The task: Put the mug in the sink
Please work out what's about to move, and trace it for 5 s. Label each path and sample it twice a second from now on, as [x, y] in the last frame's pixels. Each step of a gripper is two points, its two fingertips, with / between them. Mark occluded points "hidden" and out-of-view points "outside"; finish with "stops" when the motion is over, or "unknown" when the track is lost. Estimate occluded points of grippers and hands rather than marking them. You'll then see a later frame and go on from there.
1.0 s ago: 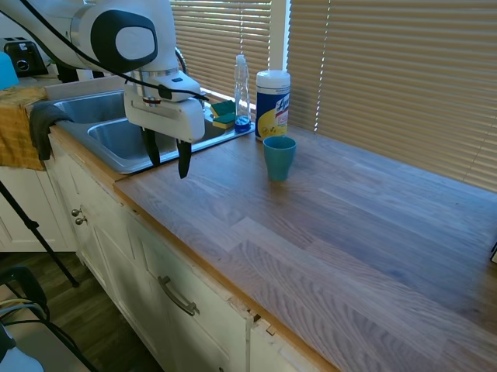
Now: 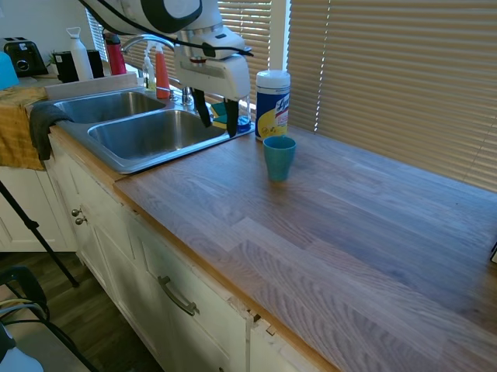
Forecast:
teal mug: [279, 157] [279, 157] [279, 157] [278, 157] [275, 157] [272, 157] [251, 140] [201, 118] [174, 124] [174, 144] [177, 154]
gripper: [236, 133]/[214, 124] [275, 129]/[258, 118] [292, 152]/[278, 141] [290, 170]/[276, 158] [287, 171]/[278, 163] [282, 169]/[279, 166] [264, 150]/[264, 149] [209, 113]/[209, 113] [179, 126]/[179, 126] [183, 147]/[183, 147] [187, 160]/[186, 160]

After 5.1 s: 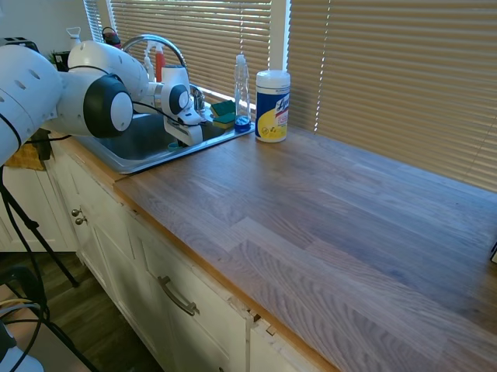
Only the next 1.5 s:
gripper: [187, 160]/[187, 159] [189, 160]/[189, 160] [191, 161]/[189, 159] [197, 151]/[190, 146]

